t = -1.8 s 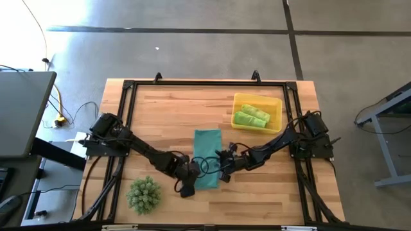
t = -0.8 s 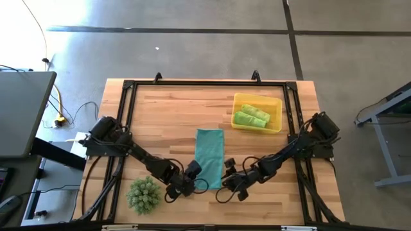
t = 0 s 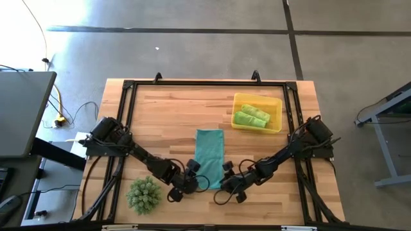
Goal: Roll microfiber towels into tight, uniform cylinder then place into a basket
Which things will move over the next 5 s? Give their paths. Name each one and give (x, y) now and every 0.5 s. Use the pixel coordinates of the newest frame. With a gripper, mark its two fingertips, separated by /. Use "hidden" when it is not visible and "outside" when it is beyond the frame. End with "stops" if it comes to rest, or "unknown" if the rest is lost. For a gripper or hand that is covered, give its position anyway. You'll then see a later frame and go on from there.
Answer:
teal microfiber towel: (209, 159) (207, 158) (205, 158) (203, 157) (202, 154) stops
robot's left gripper: (196, 182)/(193, 186) (193, 187)/(193, 187) (192, 188)/(192, 188) (189, 178)/(189, 178) (188, 176)/(188, 176) (189, 176)/(189, 176) (188, 176)/(188, 176) (188, 174)/(189, 176) (190, 174)/(191, 178) (193, 173)/(193, 177) (190, 172)/(190, 176)
robot's right gripper: (222, 187)/(219, 182) (221, 186)/(221, 186) (221, 187)/(221, 187) (217, 181)/(217, 181) (218, 177)/(218, 176) (215, 183)/(215, 179) (214, 179)/(214, 176) (216, 174)/(216, 171) stops

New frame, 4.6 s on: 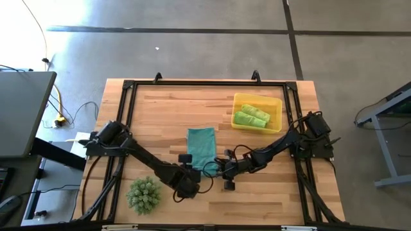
robot's left gripper: (192, 171)/(192, 175) (190, 172)/(190, 176) (190, 174)/(191, 178) (190, 176)/(191, 181) (189, 181)/(189, 186) (189, 182)/(189, 186) (189, 182)/(188, 187) (192, 175)/(191, 179) (192, 175)/(191, 179) (192, 177)/(193, 181) (195, 180)/(196, 184)
robot's right gripper: (216, 174)/(216, 171) (216, 177)/(216, 173) (213, 178)/(212, 172) (214, 175)/(213, 169) (214, 171)/(214, 170) (211, 182)/(211, 182) (211, 176)/(211, 176) (211, 176)/(211, 176) (214, 178)/(214, 175) (215, 184)/(212, 178) (214, 181)/(213, 175)

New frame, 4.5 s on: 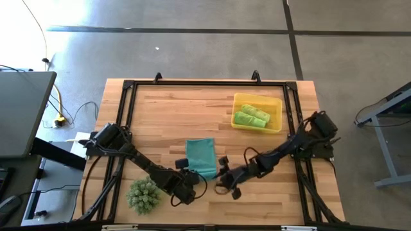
teal microfiber towel: (201, 159) (201, 160) (202, 161) (202, 162) (202, 162) (203, 162) (200, 166) (200, 167) stops
robot's left gripper: (192, 177)/(193, 181) (195, 180)/(196, 184) (195, 180)/(196, 185) (198, 182)/(198, 186) (194, 180)/(194, 186) (193, 172)/(194, 180) (193, 188)/(193, 189) (191, 187)/(191, 187) (193, 191)/(193, 191) (196, 189)/(196, 189) (198, 189)/(198, 190)

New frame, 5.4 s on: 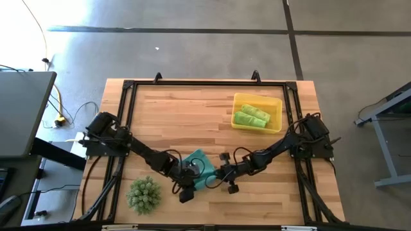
teal microfiber towel: (200, 170) (204, 177) (204, 176) (204, 176) (204, 175) (204, 175) (204, 178) (203, 179) stops
robot's left gripper: (196, 189)/(196, 192) (192, 193)/(192, 196) (199, 190)/(198, 193) (202, 183)/(202, 186) (201, 192)/(201, 195) (198, 183)/(197, 190) (196, 193)/(196, 200) (195, 191)/(195, 198) (195, 191)/(196, 198) (196, 192)/(196, 200) (194, 199)/(193, 206)
robot's right gripper: (218, 178)/(218, 176) (222, 189)/(222, 189) (219, 186)/(219, 186) (219, 186)/(219, 185) (219, 185)/(219, 185) (219, 185)/(219, 185) (219, 185)/(219, 184) (221, 192)/(218, 188) (219, 188)/(217, 183) (218, 188)/(216, 181) (217, 181)/(217, 180)

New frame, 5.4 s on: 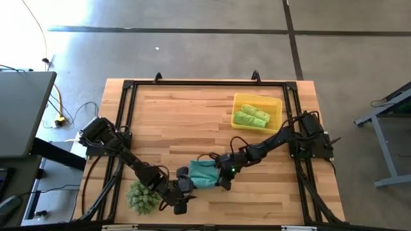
teal microfiber towel: (204, 175) (203, 177) (203, 179) (202, 181) (202, 184) (202, 184) stops
robot's left gripper: (197, 190)/(197, 198) (197, 183)/(196, 190) (195, 183)/(195, 188) (191, 194)/(191, 194) (190, 197)/(190, 197) (192, 195)/(192, 195) (193, 195)/(193, 195) (192, 197)/(192, 198) (188, 202)/(187, 205) (195, 189)/(195, 194) (192, 190)/(192, 195)
robot's right gripper: (218, 186)/(218, 186) (217, 185)/(217, 185) (216, 184)/(216, 184) (215, 184)/(214, 181) (220, 199)/(217, 195) (217, 196)/(214, 193) (215, 192)/(211, 184) (214, 188)/(212, 183) (214, 187)/(213, 186) stops

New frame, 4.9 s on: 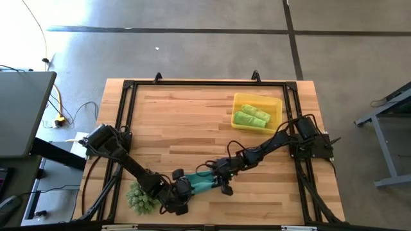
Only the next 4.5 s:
robot's left gripper: (192, 191)/(193, 196) (191, 190)/(192, 195) (191, 190)/(192, 195) (192, 191)/(193, 195) (192, 192)/(193, 197) (193, 197)/(192, 202) (188, 180)/(188, 189) (187, 179)/(188, 183) (186, 189)/(186, 190) (189, 192)/(189, 192)
robot's right gripper: (214, 187)/(214, 187) (219, 193)/(215, 186) (213, 193)/(210, 187) (211, 186)/(208, 179) (211, 185)/(210, 181) (211, 183)/(211, 183) (211, 184)/(211, 184) (211, 184)/(211, 184) (216, 184)/(215, 180) (218, 196)/(215, 191)

